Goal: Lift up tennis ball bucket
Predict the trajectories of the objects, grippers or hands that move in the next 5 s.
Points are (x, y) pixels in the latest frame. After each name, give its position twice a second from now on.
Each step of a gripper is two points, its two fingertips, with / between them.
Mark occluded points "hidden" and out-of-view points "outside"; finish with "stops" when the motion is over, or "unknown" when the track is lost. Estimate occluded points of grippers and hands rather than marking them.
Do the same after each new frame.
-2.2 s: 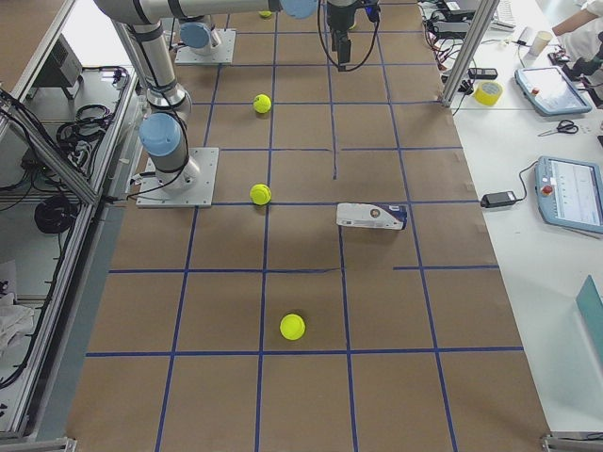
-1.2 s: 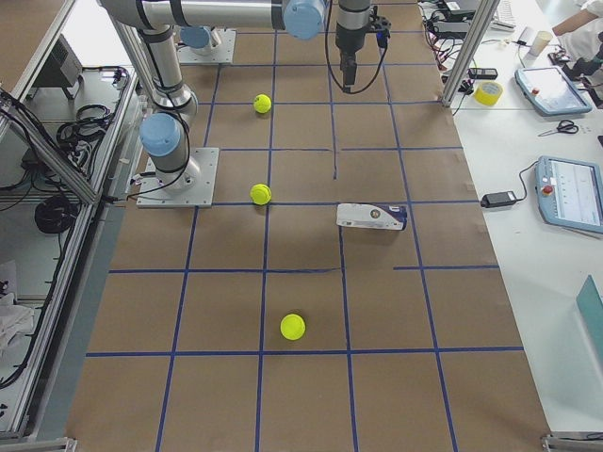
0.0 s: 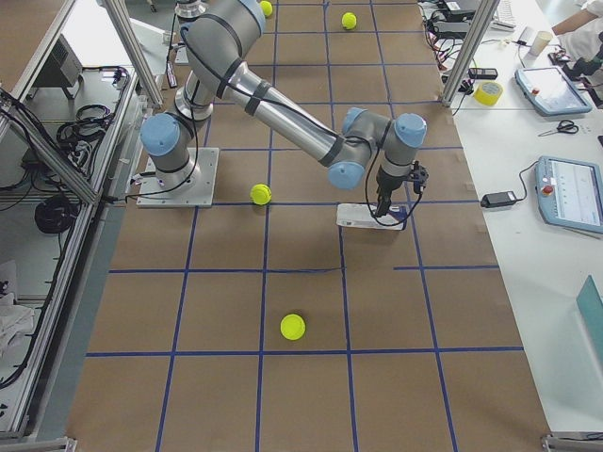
white and blue tennis ball can: (372, 217) (372, 217) (372, 216) (373, 213) (373, 209) (369, 186) (362, 149) (354, 112) (343, 90) (334, 81) (328, 78)
robot's right gripper: (379, 195)/(377, 217) (376, 206)/(375, 227) (373, 211)/(372, 233) (371, 211)/(371, 232) (371, 211)/(372, 229) (374, 183)/(377, 201) (367, 132)/(378, 147) (352, 102)/(367, 112) (336, 86)/(353, 91) (325, 78)/(342, 79) (317, 78)/(333, 77)

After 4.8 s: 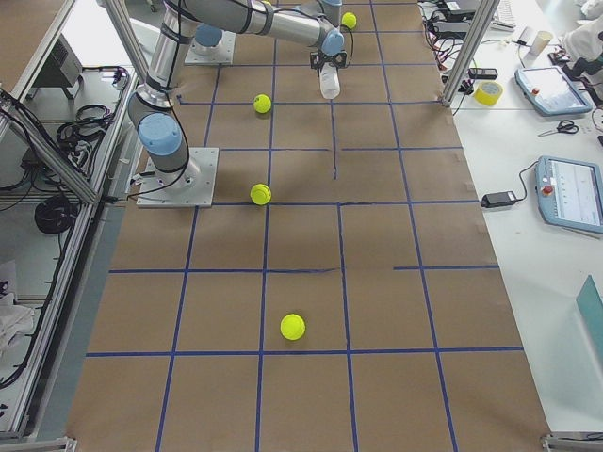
robot's left gripper: outside outside outside outside outside outside outside outside (327, 7)/(333, 6) (324, 31)/(329, 28) (318, 50)/(322, 47)
robot's right gripper: (318, 77)/(335, 76) (318, 79)/(334, 78) (318, 82)/(334, 81) (318, 81)/(338, 81) (327, 72)/(348, 74) (334, 61)/(357, 68) (331, 58)/(354, 70) (329, 58)/(350, 73) (330, 50)/(343, 68) (330, 47)/(332, 66) (324, 49)/(325, 68)

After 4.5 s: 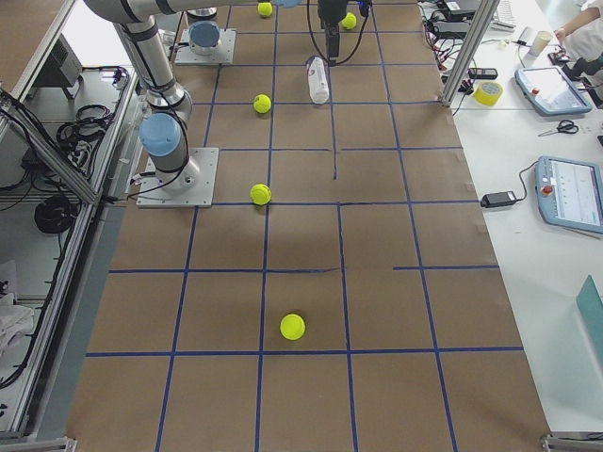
white and blue tennis ball can: (318, 80) (318, 80) (318, 80) (318, 80) (324, 74) (330, 69) (338, 59) (352, 40) (358, 42) (362, 47) (364, 52)
robot's left gripper: (324, 33)/(329, 29) (318, 51)/(322, 48) (315, 59)/(319, 56) (314, 63)/(317, 60) (313, 66)/(317, 63) (322, 61)/(323, 60) (346, 38)/(346, 38) (362, 16)/(362, 16) (370, 19)/(370, 19) (371, 33)/(371, 33) (370, 41)/(370, 41)
robot's right gripper: (329, 47)/(331, 66) (324, 49)/(325, 68) (324, 48)/(325, 67) (323, 49)/(324, 68) (322, 50)/(323, 69) stops

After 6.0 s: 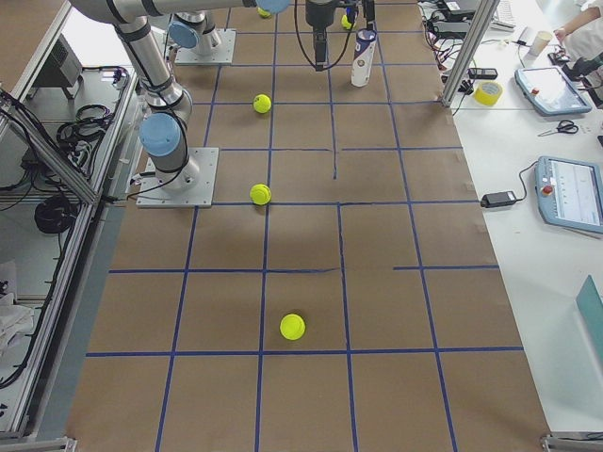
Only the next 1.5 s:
robot's left gripper: (367, 20)/(370, 31) outside/(363, 5) outside outside

